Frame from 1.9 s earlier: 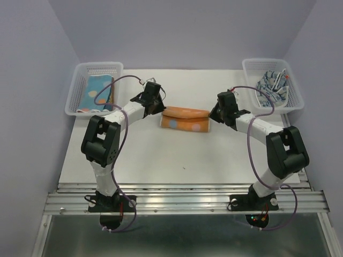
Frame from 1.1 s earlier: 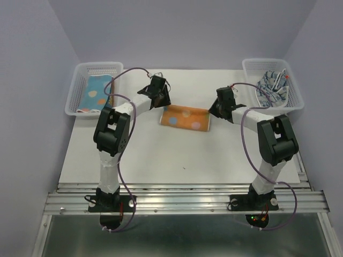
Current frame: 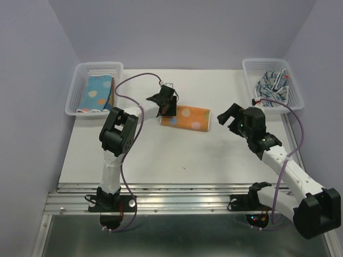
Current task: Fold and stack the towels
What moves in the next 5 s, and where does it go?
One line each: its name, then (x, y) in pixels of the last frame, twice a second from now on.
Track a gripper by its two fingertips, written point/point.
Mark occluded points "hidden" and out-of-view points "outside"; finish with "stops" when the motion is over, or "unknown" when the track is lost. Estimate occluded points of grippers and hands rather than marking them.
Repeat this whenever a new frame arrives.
orange polka-dot towel: (185, 118) (165, 122) (146, 120) (123, 115) (102, 124) (97, 109) (99, 100) (99, 96) (98, 94) (95, 93) (95, 93)
robot's left gripper: (162, 113)/(173, 114) (155, 116)/(155, 116) (128, 100)/(128, 100) (118, 94)/(118, 94) (92, 101)/(92, 101) (90, 86)/(90, 86) (94, 78)/(94, 78) (96, 77)/(96, 77) (89, 65)/(98, 79) (118, 41)/(133, 54) (145, 64)/(164, 63)
robot's right gripper: (219, 116)/(233, 124) (229, 115)/(243, 124) (235, 116)/(250, 126) (241, 117)/(256, 129) (245, 117)/(259, 129) (244, 118)/(258, 130) (243, 115)/(257, 127) (242, 112)/(255, 124) (242, 111)/(255, 123) (241, 108)/(255, 120) (272, 75)/(286, 87)

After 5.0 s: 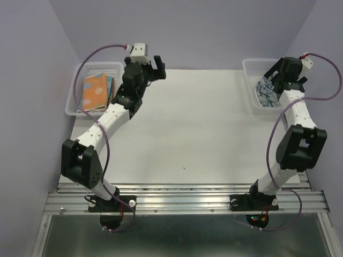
blue and white patterned towel: (272, 89) (271, 89) (269, 89) (268, 61) (193, 112) (178, 142) stops
robot's left gripper: (145, 64)/(164, 64) (141, 113)/(158, 110) (138, 117)/(155, 113) (136, 115)/(153, 110) (135, 123)/(150, 116) (143, 131)/(159, 125) (164, 117)/(180, 117) (180, 114)/(196, 117) (184, 116)/(199, 120) (188, 118)/(198, 121) (194, 118)/(195, 118)
robot's right gripper: (272, 75)/(286, 87) (268, 86)/(281, 94) (271, 93)/(272, 93) (270, 60)/(271, 60) (207, 104)/(221, 106) (214, 137)/(229, 142) (202, 156)/(214, 157) (206, 155)/(206, 155) stops

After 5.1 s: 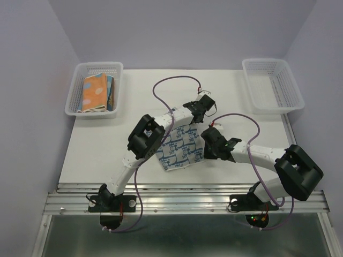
blue and white patterned towel: (178, 142) (178, 142) (175, 141) (172, 139) (170, 135) (166, 134) (164, 126) (165, 124) (162, 131) (176, 121) (176, 119)
robot's left gripper: (194, 118)/(194, 118) (188, 115)/(188, 115) (176, 106)/(176, 106) (165, 102)/(165, 102) (151, 96)/(151, 96) (137, 105)/(137, 105) (123, 92)/(123, 92) (121, 81)/(121, 81) (130, 79)/(130, 79) (153, 70)/(153, 70) (157, 65)/(157, 65)
robot's right gripper: (205, 154)/(205, 154) (208, 154)/(208, 154) (200, 147)/(200, 147) (195, 141)/(195, 141) (189, 135)/(189, 135) (172, 147)/(172, 147) (177, 112)/(177, 112) (190, 101)/(190, 101) (191, 89)/(191, 89) (202, 74)/(202, 74) (199, 76)/(199, 76)

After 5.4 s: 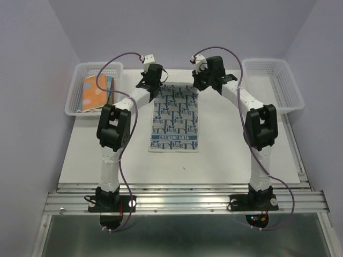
blue and white patterned towel: (175, 118) (175, 126) (174, 129) (175, 131) (175, 132) (175, 132) (175, 132) (176, 132) (176, 132) (176, 136) (175, 139)
robot's left gripper: (152, 81)/(152, 81) (150, 103)/(150, 103) (151, 119)/(151, 119) (151, 134)/(151, 134) (144, 143)/(154, 138) (141, 121)/(155, 114) (147, 112)/(158, 108) (155, 111)/(155, 111) (154, 112)/(154, 112) (155, 119)/(155, 119) (152, 131)/(152, 131)
robot's right gripper: (195, 85)/(195, 85) (193, 115)/(193, 115) (195, 126)/(195, 126) (195, 141)/(195, 141) (190, 150)/(199, 144) (194, 126)/(203, 124) (199, 114)/(205, 113) (197, 113)/(200, 112) (197, 113)/(197, 113) (199, 123)/(199, 123) (196, 137)/(196, 137)

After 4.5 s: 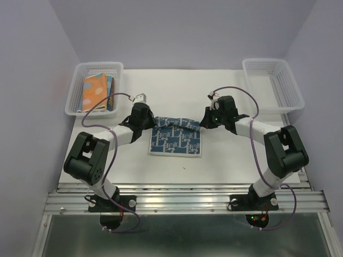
blue and white patterned towel: (176, 137) (175, 140) (175, 142) (175, 144) (174, 144) (175, 144) (175, 137) (179, 126) (160, 125) (116, 135) (100, 129)
robot's left gripper: (155, 120)/(155, 120) (151, 131)/(151, 131) (150, 143)/(150, 143) (147, 149)/(148, 149) (141, 147)/(155, 140) (156, 142)/(156, 141) (157, 125)/(157, 125) (173, 106)/(173, 106) (153, 106)/(153, 106) (113, 116)/(113, 116) (84, 104)/(84, 104)
robot's right gripper: (199, 124)/(199, 124) (196, 138)/(196, 138) (200, 146)/(200, 146) (199, 151)/(200, 151) (195, 143)/(207, 142) (198, 143)/(211, 142) (201, 140)/(215, 139) (209, 137)/(224, 139) (217, 136)/(233, 140) (222, 138)/(238, 144) (219, 137)/(236, 143)

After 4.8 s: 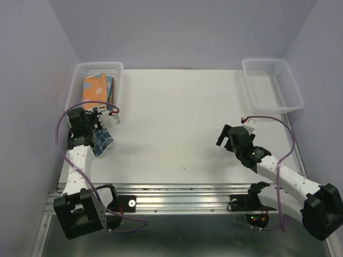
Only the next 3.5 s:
blue and white patterned towel: (101, 138) (98, 114) (96, 100) (95, 95) (94, 92) stops
robot's left gripper: (87, 115)/(87, 115) (85, 83)/(85, 83) (88, 79)/(88, 79) (87, 79)/(87, 79) (89, 74)/(90, 76) (84, 63)/(94, 76) (121, 58)/(141, 72) (134, 101)/(151, 95)
robot's right gripper: (220, 138)/(236, 143) (219, 135)/(236, 141) (219, 129)/(235, 135) (214, 125)/(230, 131) (212, 124)/(228, 129) (211, 121)/(228, 127) (214, 121)/(229, 128) (214, 130)/(229, 137)

